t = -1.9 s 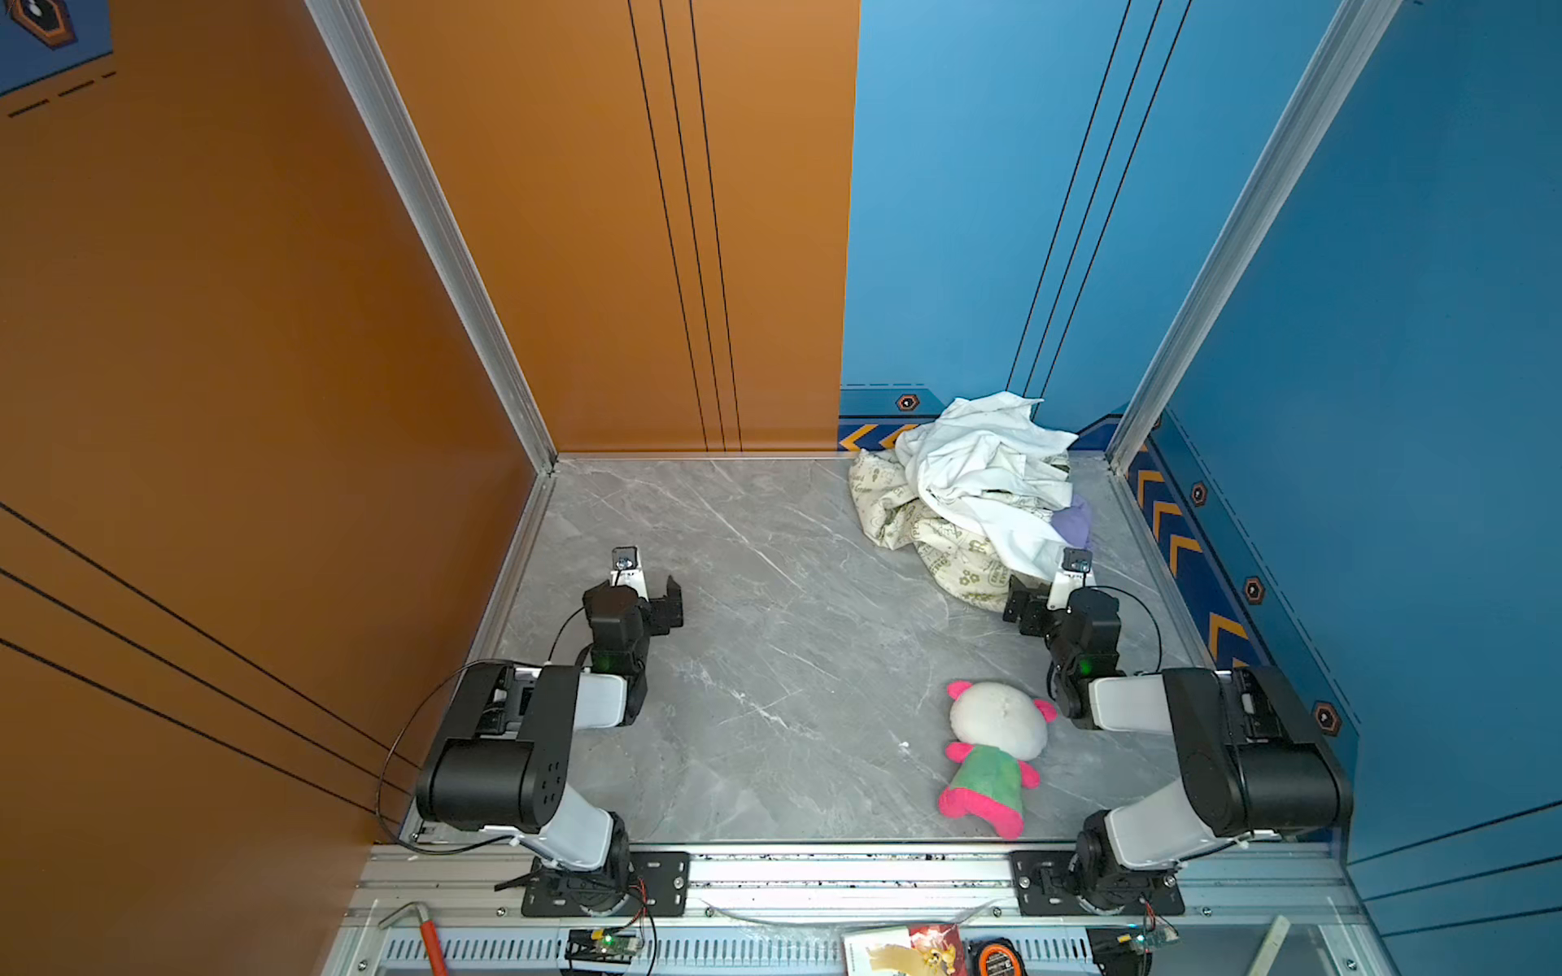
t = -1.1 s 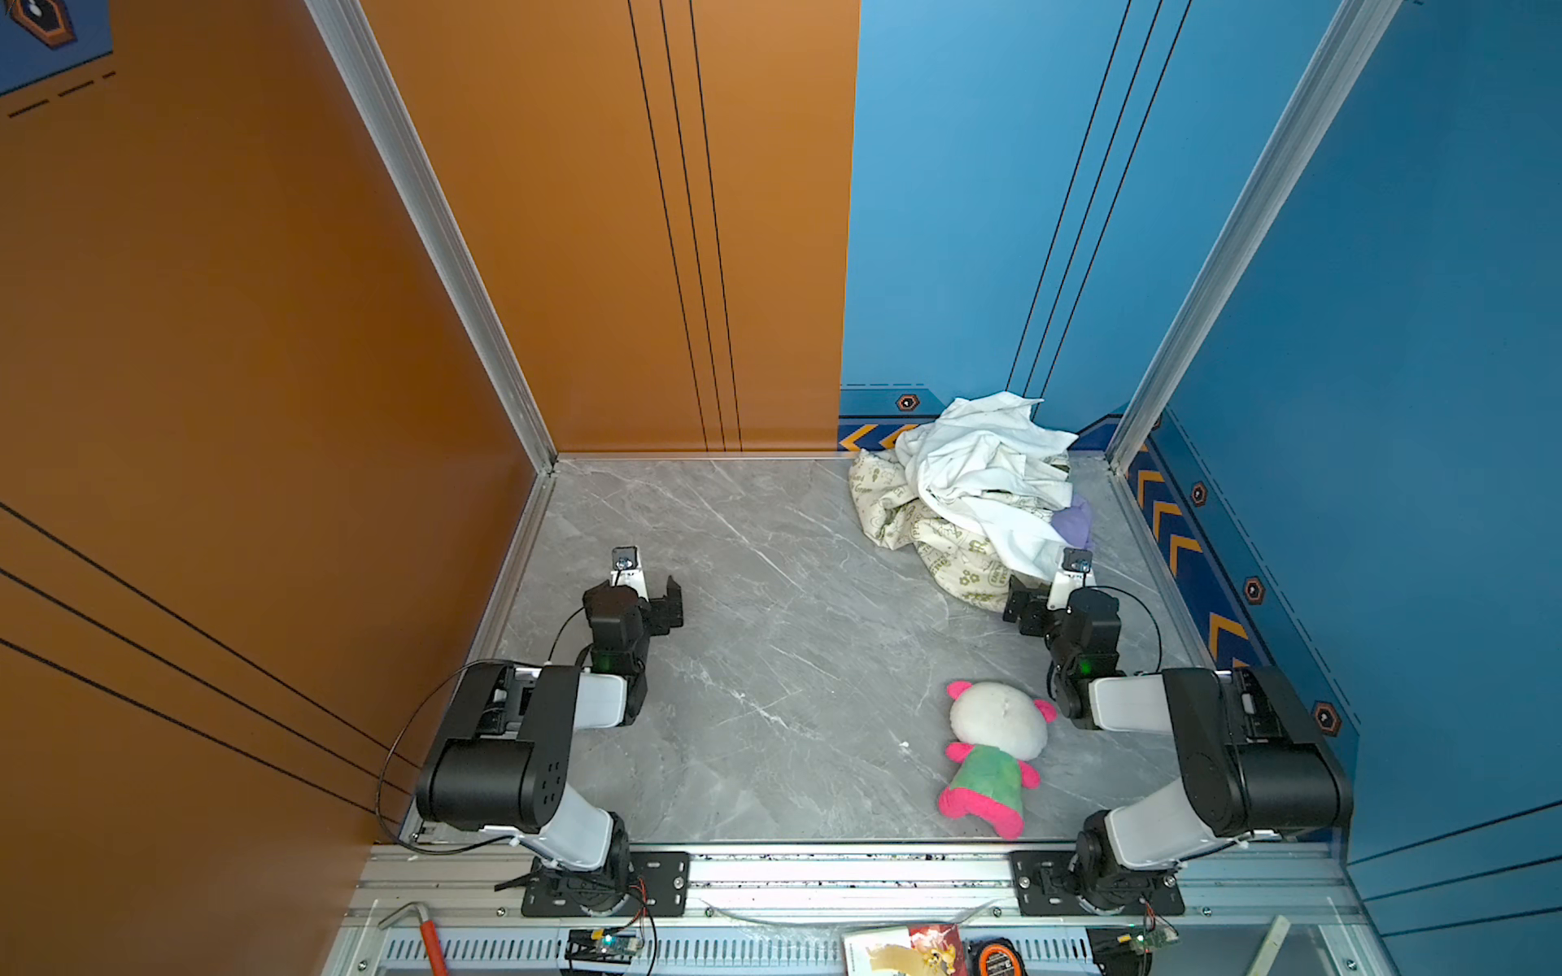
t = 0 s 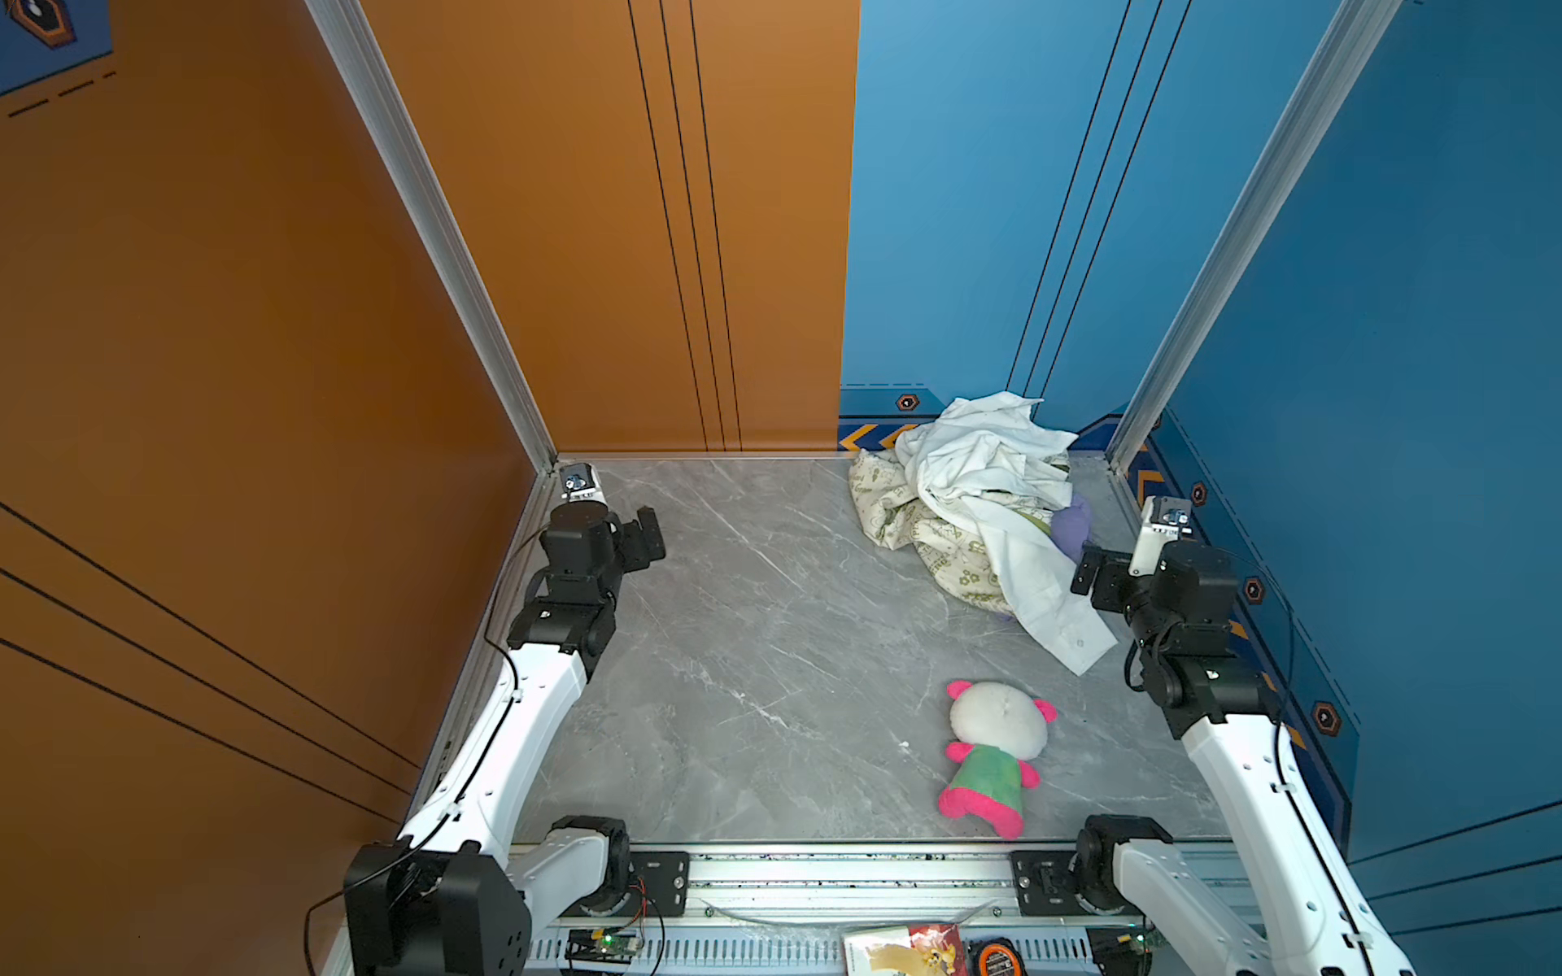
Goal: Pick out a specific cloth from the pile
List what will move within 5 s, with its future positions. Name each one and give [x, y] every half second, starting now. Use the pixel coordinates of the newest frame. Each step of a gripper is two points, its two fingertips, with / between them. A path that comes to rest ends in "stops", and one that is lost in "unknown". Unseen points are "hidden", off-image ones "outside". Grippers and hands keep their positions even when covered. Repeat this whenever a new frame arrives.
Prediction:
robot's left gripper: [581, 526]/[648, 512] [656, 532]/[719, 529] [690, 532]/[751, 535] [701, 533]/[760, 535] [712, 522]/[769, 524] [716, 519]/[773, 521] stops
robot's right gripper: [1085, 545]/[1162, 557] [1103, 513]/[1160, 538] [1085, 520]/[1115, 547] [1066, 541]/[1083, 565] [1063, 542]/[1063, 543] [1093, 496]/[1093, 498] [1077, 523]/[1092, 549] [1072, 541]/[1080, 555] [1083, 527]/[1084, 528] [1107, 486]/[1108, 487] [1131, 450]/[1131, 451]

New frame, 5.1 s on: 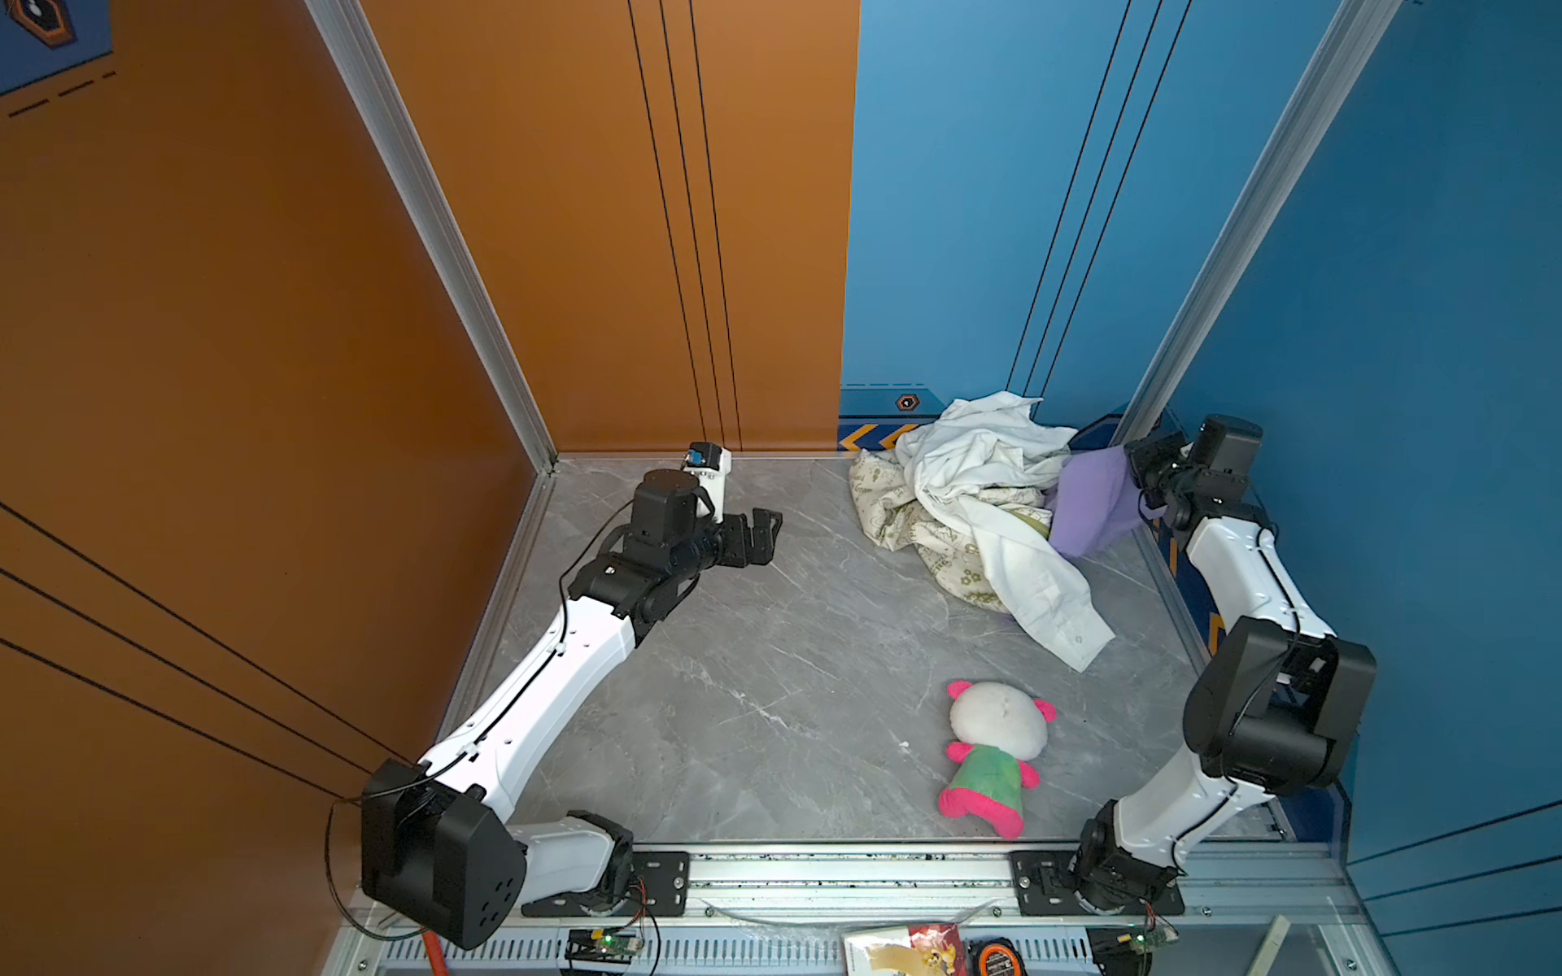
purple cloth: [1089, 500] [1098, 476] [1115, 447] [1110, 437] [1026, 489] [954, 534] [954, 534] [954, 534] [954, 530] [943, 495] [888, 510]
robot's left gripper: [723, 514]/[781, 519] [724, 516]/[783, 521] [730, 510]/[788, 516] [730, 510]/[788, 516] [729, 509]/[788, 516] [730, 510]/[787, 516] [738, 510]/[793, 516] [730, 505]/[786, 510] [729, 501]/[784, 507] [748, 468]/[802, 481] [767, 427]/[820, 443]
robot's right gripper: [1133, 445]/[1134, 446] [1159, 395]/[1159, 396] [1200, 318]/[1200, 319] [1087, 268]/[1088, 269] [864, 437]/[898, 433] [1009, 442]/[1054, 452] [983, 467]/[1013, 482] [971, 496]/[983, 503] [973, 465]/[974, 465] [896, 353]/[897, 353] [795, 403]/[796, 404]

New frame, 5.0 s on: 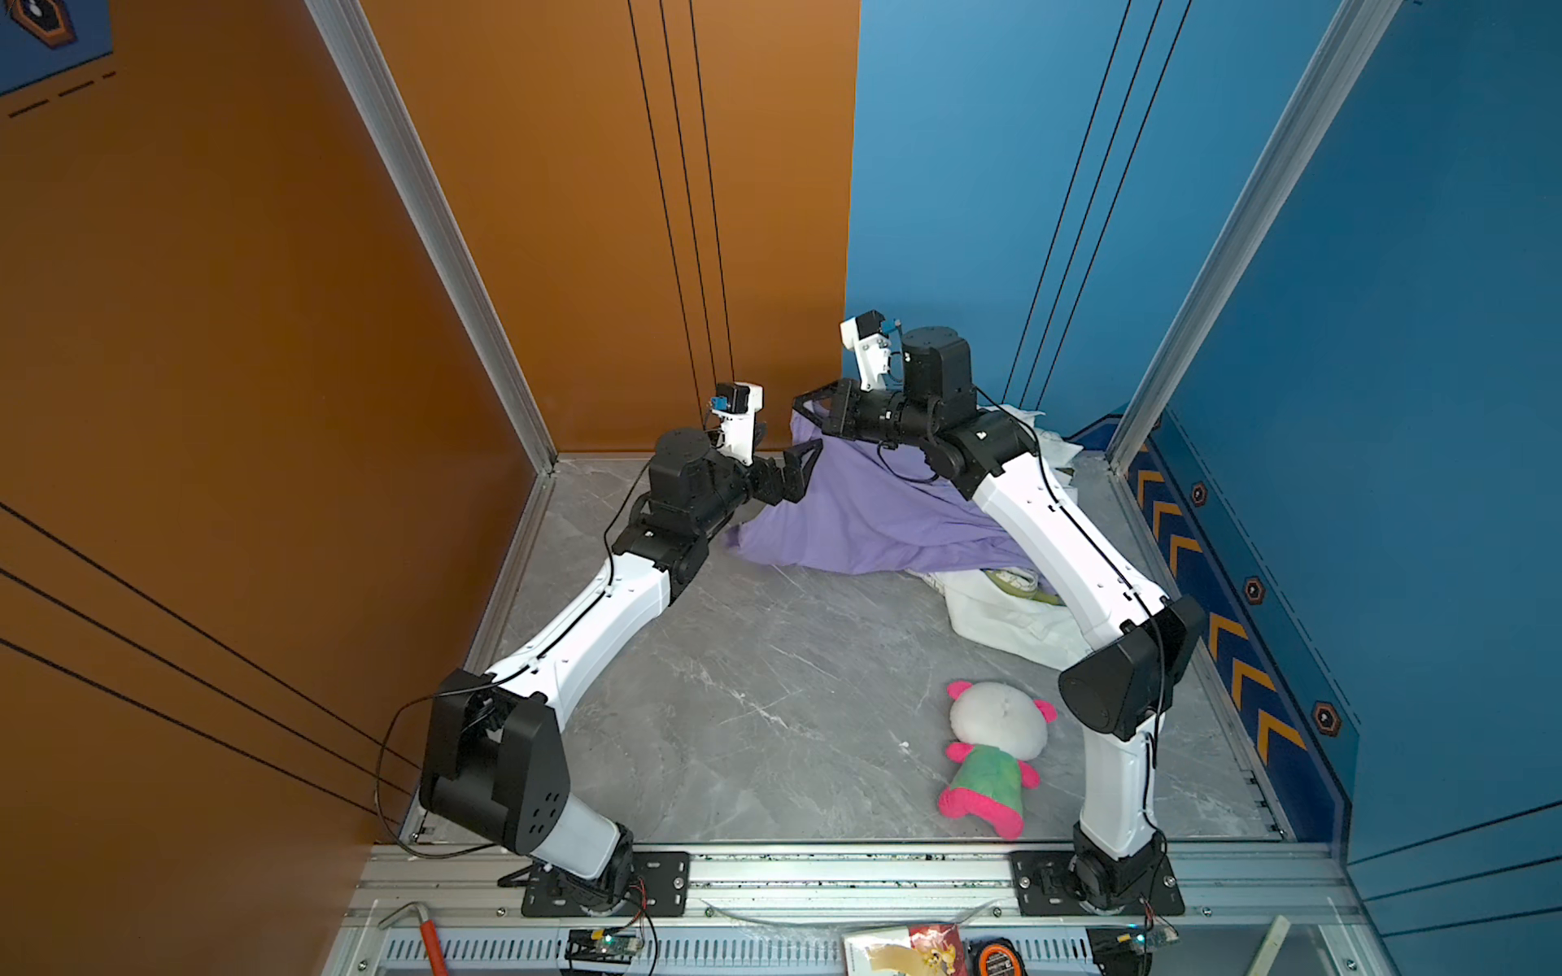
purple cloth: [888, 510] [883, 515] [852, 476] [722, 418] [621, 428] [657, 422] [661, 447] [689, 520] [684, 545] [681, 565] [683, 572]
robot's left gripper: [767, 427]/[820, 443] [807, 430]/[809, 430] [753, 361]/[755, 361] [639, 224]/[641, 224] [638, 277]/[640, 276] [628, 241]/[630, 241] [632, 317]/[635, 317] [682, 514]/[684, 514] [682, 619]/[685, 618] [625, 629]/[684, 603] [650, 561]/[709, 540]
robot's right gripper: [795, 403]/[796, 404] [789, 419]/[793, 420] [859, 393]/[887, 401] [884, 390]/[921, 400] [882, 389]/[924, 401] [877, 399]/[919, 411] [882, 416]/[924, 428] [888, 440]/[929, 452] [891, 466]/[932, 476] stops

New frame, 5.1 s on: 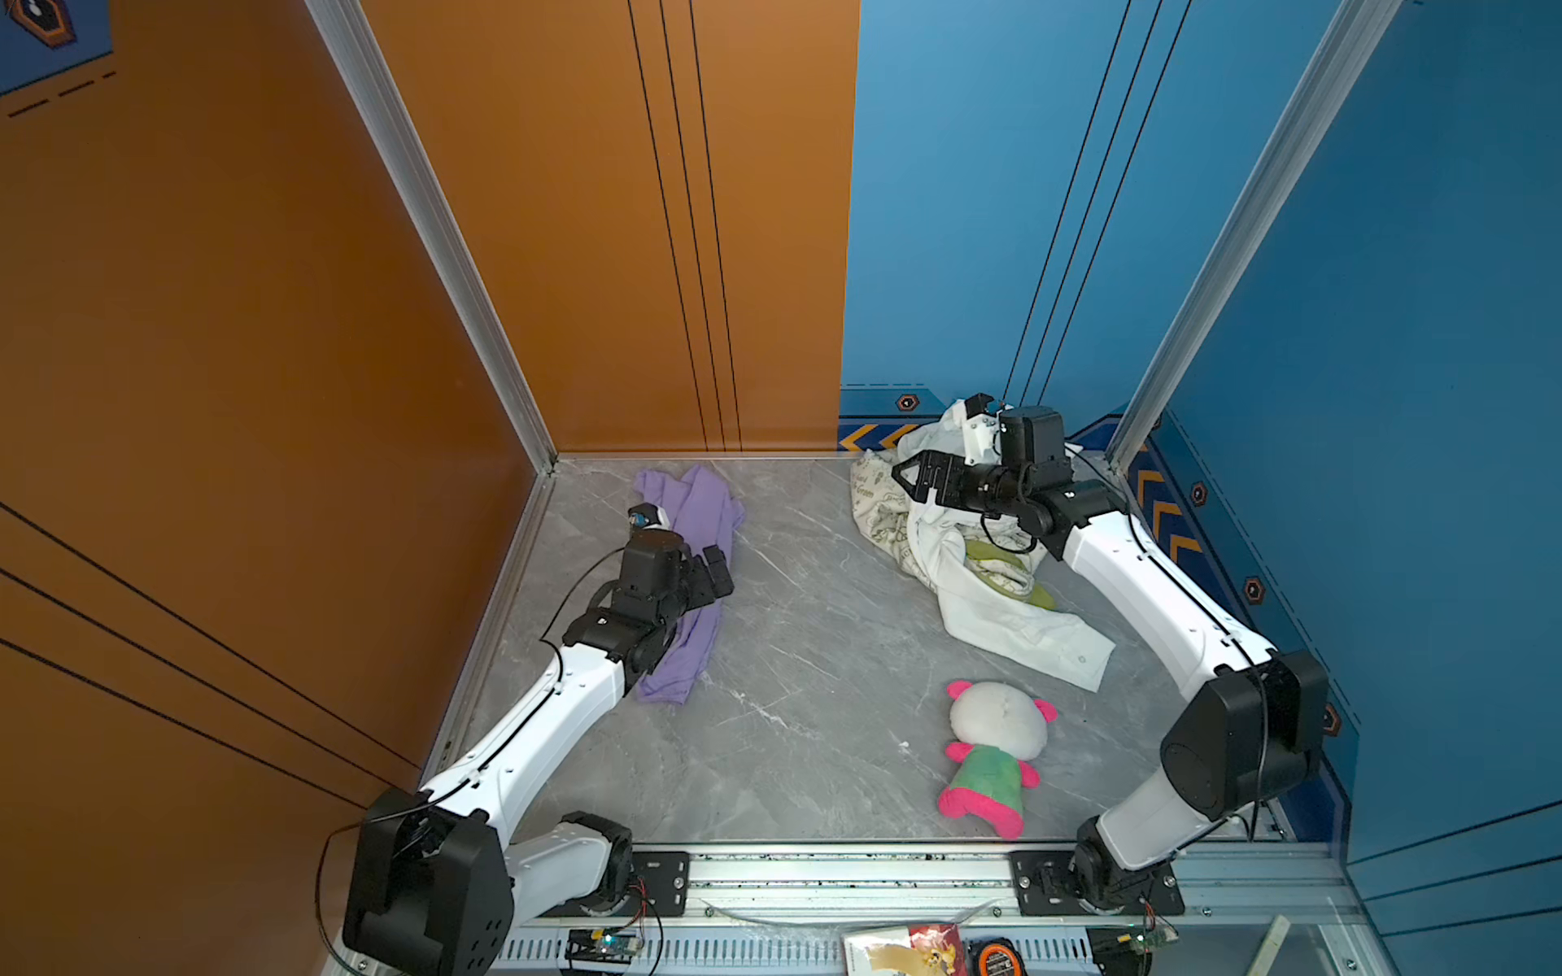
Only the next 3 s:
robot's left gripper: [665, 574]/[722, 556] [634, 557]/[699, 553] [596, 594]/[659, 587] [598, 595]/[657, 588] [605, 589]/[663, 584] stops
robot's right gripper: [895, 472]/[938, 481] [981, 492]/[1037, 503] [1044, 576]/[1104, 597] [1042, 590]/[1102, 607] [1013, 585]/[1072, 593] stops

